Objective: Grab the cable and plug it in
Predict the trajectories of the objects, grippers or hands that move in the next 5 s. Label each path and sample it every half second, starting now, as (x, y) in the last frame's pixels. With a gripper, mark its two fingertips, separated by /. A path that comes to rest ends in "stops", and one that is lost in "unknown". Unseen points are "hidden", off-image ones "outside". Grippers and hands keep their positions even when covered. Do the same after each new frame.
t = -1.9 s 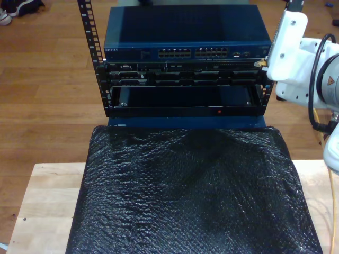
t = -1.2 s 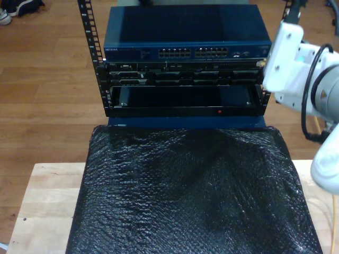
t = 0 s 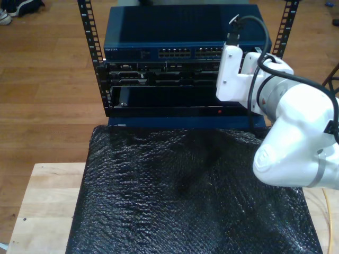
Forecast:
yellow ethernet cable: (302, 142) (297, 145) (286, 147) (283, 144) (281, 141) (279, 138) (280, 137) (282, 136) (283, 138) (286, 137) (286, 137)
robot's right gripper: (239, 70)/(240, 66) (230, 79)/(230, 75) (210, 73)/(210, 69) (212, 69)/(211, 65) (211, 65)/(211, 61) (210, 60)/(210, 56) (217, 61)/(218, 57) (220, 60)/(221, 56) (227, 60)/(228, 57) (234, 61)/(234, 58) (237, 61)/(238, 58)

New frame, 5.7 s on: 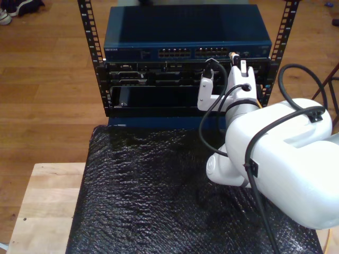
yellow ethernet cable: (287, 138) (284, 136) (283, 136) (282, 137) (281, 137) stops
robot's right gripper: (237, 62)/(238, 59) (234, 59)/(235, 56) (233, 59)/(233, 56) (231, 60)/(232, 57) (231, 59)/(232, 56) stops

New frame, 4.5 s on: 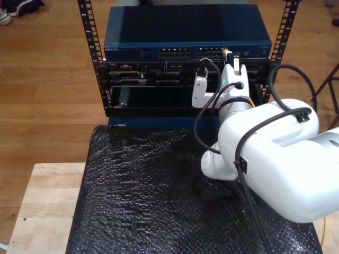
robot's right gripper: (230, 59)/(230, 56) (229, 58)/(230, 55) (227, 59)/(228, 56) (226, 58)/(227, 55) (226, 57)/(227, 54) (225, 60)/(227, 52) (230, 71)/(233, 56) (262, 83)/(266, 59) outside outside outside

